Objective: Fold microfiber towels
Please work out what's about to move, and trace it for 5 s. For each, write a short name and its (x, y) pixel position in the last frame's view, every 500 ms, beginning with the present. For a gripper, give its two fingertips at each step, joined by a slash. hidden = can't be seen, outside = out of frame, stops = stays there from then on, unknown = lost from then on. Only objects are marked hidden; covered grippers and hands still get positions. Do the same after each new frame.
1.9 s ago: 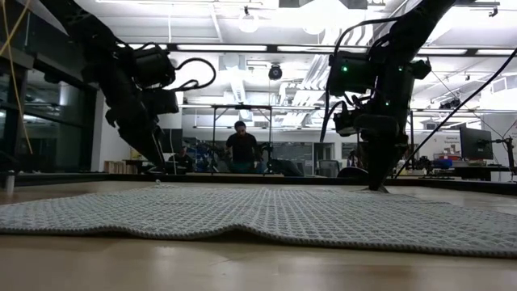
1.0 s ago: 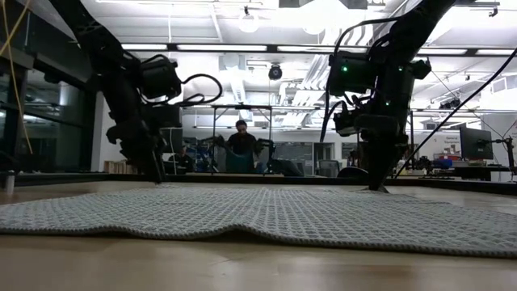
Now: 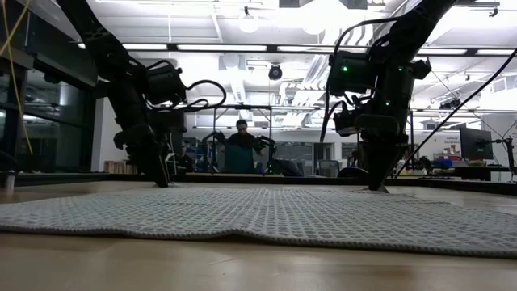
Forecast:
robot's left gripper: (160, 183)/(157, 182) (157, 183)/(157, 183) (156, 169)/(156, 169) (150, 170)/(150, 170) (147, 168)/(147, 168) (134, 150)/(134, 150) (109, 148)/(109, 148) (100, 140)/(100, 140) (90, 149)/(90, 149) (49, 153)/(49, 153) (37, 153)/(37, 153)
robot's right gripper: (373, 188)/(373, 188) (373, 188)/(373, 188) (367, 187)/(367, 187) (359, 174)/(359, 174) (363, 150)/(363, 150) (383, 145)/(383, 145) (407, 143)/(407, 143) (435, 166)/(435, 166) (448, 181)/(448, 181) (470, 176)/(470, 176) (507, 169)/(507, 169)

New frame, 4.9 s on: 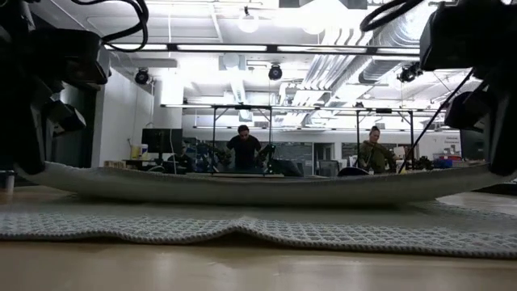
robot's left gripper: (41, 153)/(41, 152) (0, 165)/outside outside outside outside outside outside outside outside outside outside
robot's right gripper: (501, 172)/(501, 172) outside outside outside outside outside outside outside outside outside outside

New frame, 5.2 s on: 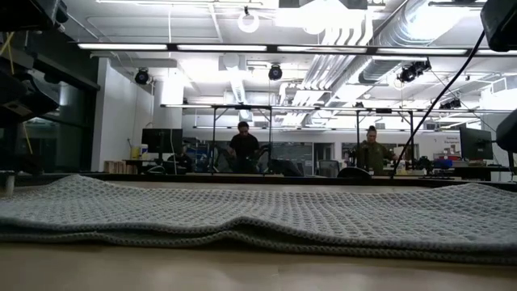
grey waffle-weave towel: (260, 216) (260, 216) (260, 217) (260, 217) (260, 217) (260, 217) (260, 216) (260, 211) (261, 205) (262, 199) (259, 197)
robot's left gripper: outside outside outside outside outside (36, 155)/outside (74, 163)/(43, 166) (93, 191)/(67, 202) (109, 189)/(90, 200) (122, 185)/(109, 196) (126, 163)/(114, 171)
robot's right gripper: outside outside outside outside outside (482, 179)/(455, 195) (472, 210)/(455, 214) (450, 214)/(437, 212) (402, 211)/(398, 206) (387, 209)/(386, 203) (377, 182)/(378, 179)

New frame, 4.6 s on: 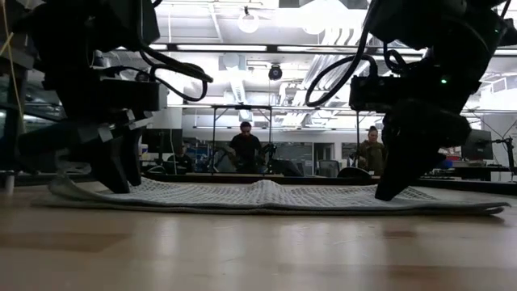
robot's left gripper: (123, 181)/(110, 192) (125, 162)/(113, 170) (140, 130)/(129, 135) (127, 128)/(114, 132) (102, 134)/(86, 137) (90, 118)/(64, 116) (110, 109)/(88, 107) (107, 110)/(83, 108) (107, 110)/(83, 108) (106, 110)/(81, 108) (103, 111)/(78, 107)
robot's right gripper: (381, 205)/(381, 199) (377, 179)/(378, 177) (376, 153)/(378, 155) (403, 161)/(407, 163) (435, 159)/(441, 163) (445, 147)/(454, 155) (449, 182)/(462, 188) (430, 189)/(445, 198) (412, 191)/(427, 198) (408, 176)/(419, 184) (417, 163)/(426, 178)

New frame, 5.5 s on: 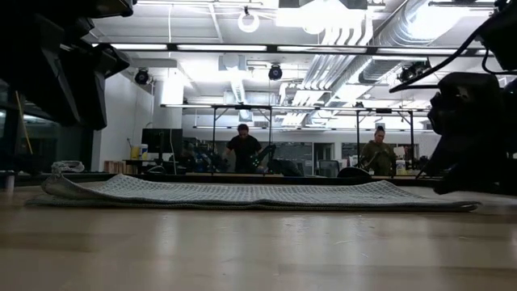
robot's left gripper: (104, 109)/(79, 105) (104, 109)/(79, 105) (107, 107)/(82, 102) (106, 107)/(81, 102) (102, 108)/(75, 102) (93, 109)/(63, 102) (93, 109)/(63, 101) (92, 109)/(62, 100) (88, 109)/(56, 100) stops
robot's right gripper: (426, 172)/(435, 188) (416, 179)/(426, 196) (414, 183)/(424, 200) (420, 189)/(428, 201) (422, 196)/(431, 206) (415, 192)/(424, 202) (409, 190)/(418, 200) (388, 193)/(396, 204) (397, 198)/(406, 209) (399, 201)/(408, 211) (409, 200)/(411, 202)

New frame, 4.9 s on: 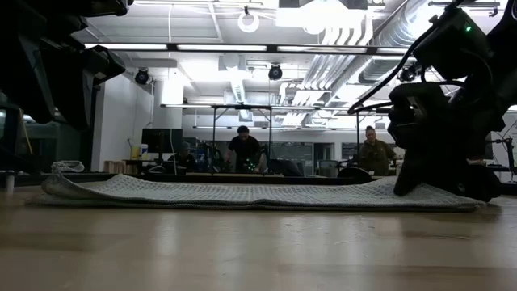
grey waffle-weave towel: (257, 195) (277, 194) (275, 192) (287, 189) (279, 190) (273, 188) (267, 186) (264, 185) (263, 184) (261, 183) (258, 185)
robot's left gripper: (86, 109)/(53, 99) (86, 108)/(53, 97) (86, 108)/(54, 97) (86, 108)/(54, 97) (87, 107)/(55, 96) (97, 105)/(68, 96) (110, 96)/(83, 84) (114, 93)/(87, 81) (114, 93)/(87, 81) (120, 89)/(95, 76) (118, 91)/(93, 79)
robot's right gripper: (406, 203)/(410, 208) (420, 191)/(421, 191) (410, 176)/(410, 176) (401, 160)/(401, 160) (385, 168)/(385, 168) (347, 164)/(347, 164) (332, 150)/(332, 150) (328, 147)/(328, 147) (318, 140)/(318, 140) (304, 120)/(304, 120) (285, 145)/(285, 145)

